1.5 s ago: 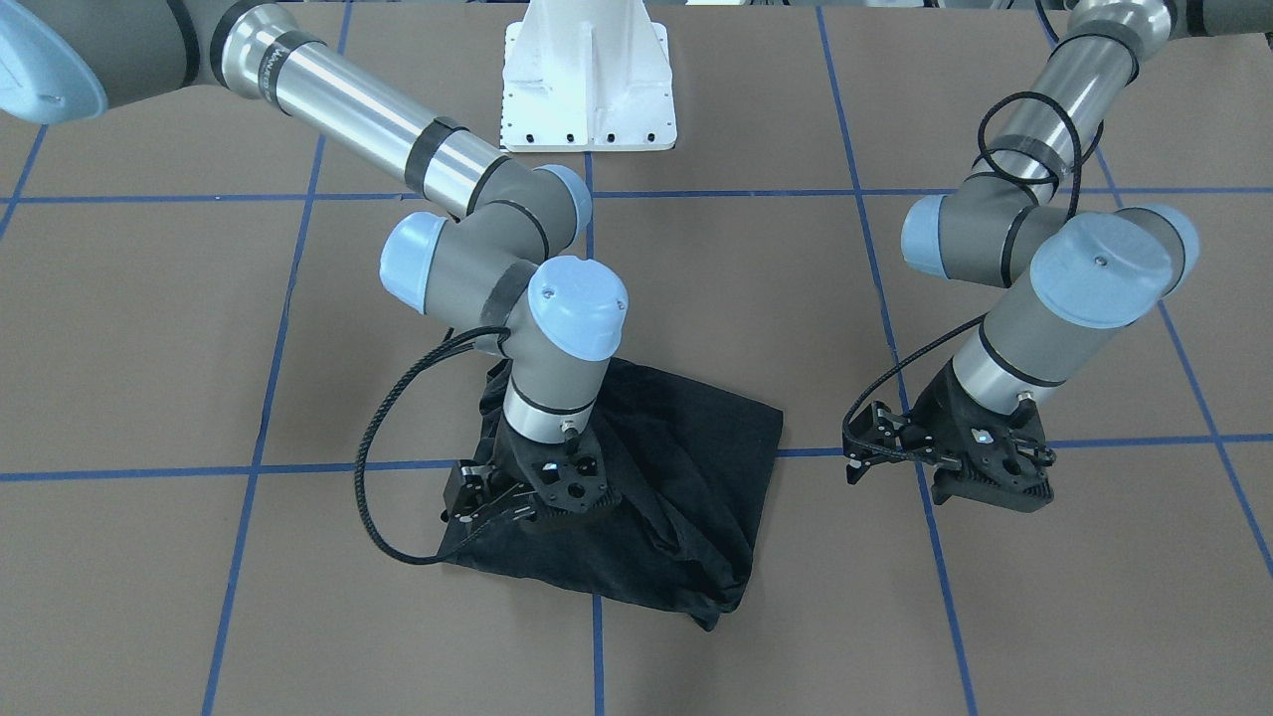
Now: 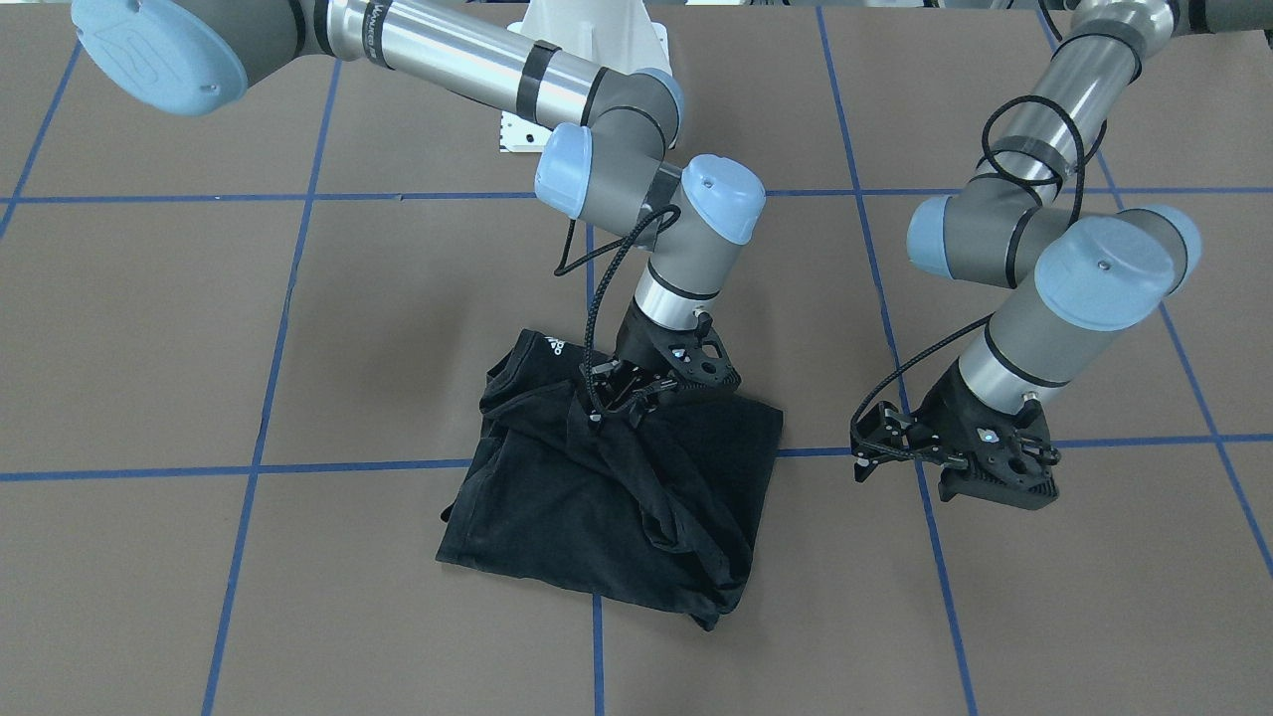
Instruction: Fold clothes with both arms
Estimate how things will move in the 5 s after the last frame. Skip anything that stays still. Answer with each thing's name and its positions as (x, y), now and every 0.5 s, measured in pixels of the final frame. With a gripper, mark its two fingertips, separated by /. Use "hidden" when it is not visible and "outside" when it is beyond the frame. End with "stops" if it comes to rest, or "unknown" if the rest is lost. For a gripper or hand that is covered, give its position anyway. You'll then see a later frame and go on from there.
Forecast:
robot's left gripper: (937, 494)/(859, 475) (936, 494)/(859, 475) (936, 494)/(858, 475) (936, 494)/(858, 475) (937, 494)/(859, 475) (970, 493)/(891, 472) (1142, 468)/(1054, 442) outside/(1241, 370) outside outside outside
robot's right gripper: (634, 423)/(592, 430) (623, 431)/(594, 435) (586, 463)/(586, 463) (512, 527)/(512, 527) (521, 561)/(481, 571) (523, 545)/(435, 568) (412, 493)/(315, 520) (213, 449)/(112, 480) (1, 400)/outside outside outside

